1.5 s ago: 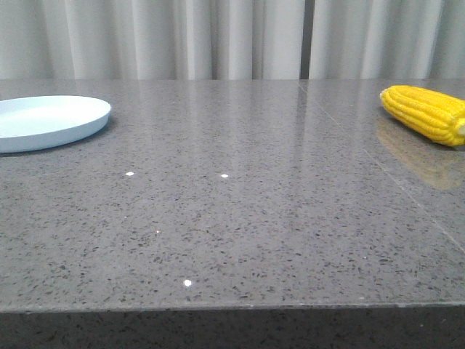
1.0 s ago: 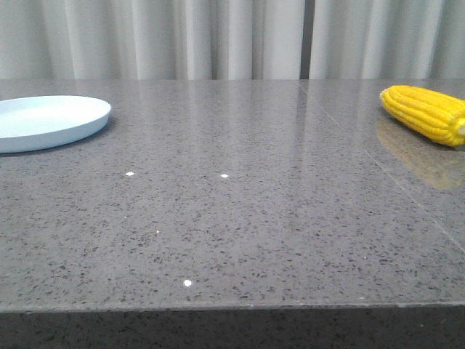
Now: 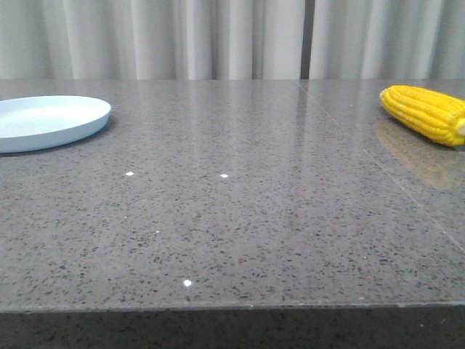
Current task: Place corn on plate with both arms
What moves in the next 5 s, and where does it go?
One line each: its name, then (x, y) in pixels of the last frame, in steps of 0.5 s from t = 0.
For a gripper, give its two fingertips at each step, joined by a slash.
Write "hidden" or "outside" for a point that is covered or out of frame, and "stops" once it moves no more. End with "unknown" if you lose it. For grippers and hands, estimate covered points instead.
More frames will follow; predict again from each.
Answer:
light blue plate: (35, 124) (35, 124) (35, 124) (35, 124) (35, 123) (39, 122) (54, 110) (175, 73) (233, 112) (243, 131) (243, 132)
robot's left gripper: outside outside outside outside outside outside outside (110, 31)/(111, 31) (169, 90)/(170, 90) (147, 82)/(166, 76) outside

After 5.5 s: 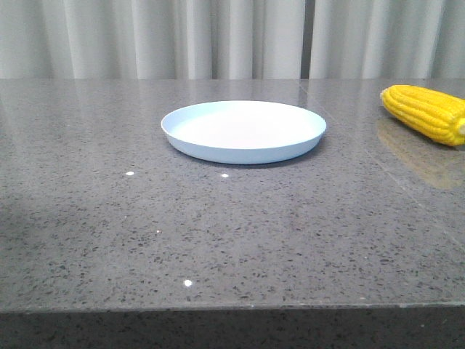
yellow corn cob: (426, 114) (426, 114) (426, 114) (425, 95) (331, 99) (250, 105) (250, 116) (245, 116) stops
robot's right gripper: outside outside (406, 103)/(460, 108) (407, 96)/(440, 99) (264, 34)/(299, 43) (229, 109)/(263, 118) (234, 46)/(278, 59) outside outside outside outside

